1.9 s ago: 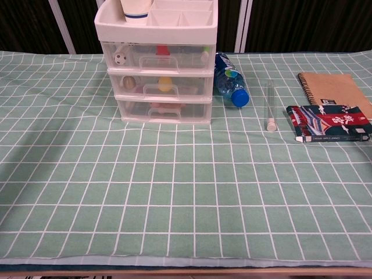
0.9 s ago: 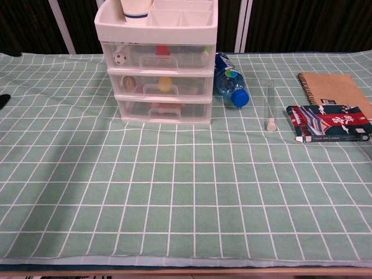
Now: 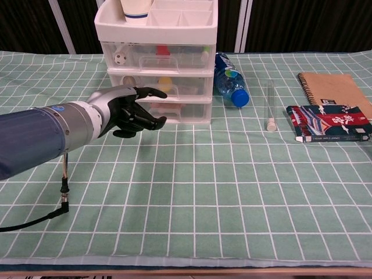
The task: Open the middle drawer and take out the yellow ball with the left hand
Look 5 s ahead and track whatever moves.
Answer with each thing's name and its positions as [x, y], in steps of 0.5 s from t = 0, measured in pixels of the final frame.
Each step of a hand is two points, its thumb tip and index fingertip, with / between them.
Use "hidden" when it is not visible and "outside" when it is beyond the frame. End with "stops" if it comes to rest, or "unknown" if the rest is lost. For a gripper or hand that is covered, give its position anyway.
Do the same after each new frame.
clear plastic middle drawer: [162, 83] [162, 83] [162, 83] [162, 83] [164, 85] [165, 88] [164, 92] [164, 92] [164, 92] [163, 97] [159, 107]
yellow ball-shaped toy: [165, 84] [165, 84] [166, 84] [166, 84] [168, 86] [168, 90] [167, 94] [167, 94] [167, 94] [166, 98] [162, 111]
left robot hand: [165, 119]/[166, 96] [174, 115]/[172, 96] [177, 112]/[175, 94] [179, 112]/[176, 95] [180, 114]/[180, 99] [178, 117]/[181, 105] [165, 126]/[171, 111] [149, 120]/[162, 95] [141, 107]/[152, 87] [135, 106]/[144, 96] [127, 119]/[137, 113]

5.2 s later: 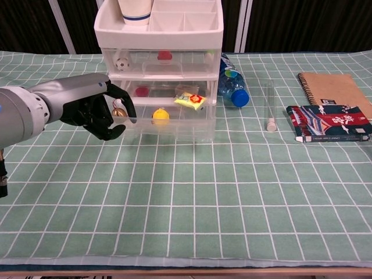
yellow ball-shaped toy: [160, 117] [162, 119] [162, 120] [162, 120] [162, 120] [162, 120] [163, 121] [162, 118] [156, 94] [99, 67] [34, 87]
left robot hand: [124, 127]/[134, 121] [131, 133]/[141, 110] [140, 113]/[157, 86] [141, 103]/[164, 81] [146, 111]/[172, 95] [151, 121]/[175, 108] [153, 124]/[173, 115] [153, 121]/[171, 113] [147, 99]/[165, 87] [89, 73]/[108, 57] [24, 94]/[43, 76]

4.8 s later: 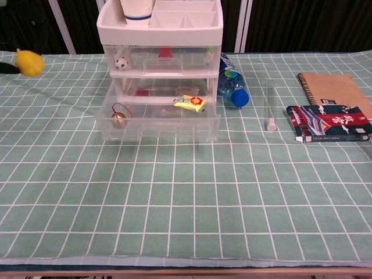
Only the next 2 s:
yellow ball-shaped toy: [29, 63] [41, 123] [51, 162] [52, 168] [52, 168]
left robot hand: [19, 70]/[38, 52] [31, 130]/[49, 114] [42, 167]/[58, 153] [41, 170]/[69, 136] outside

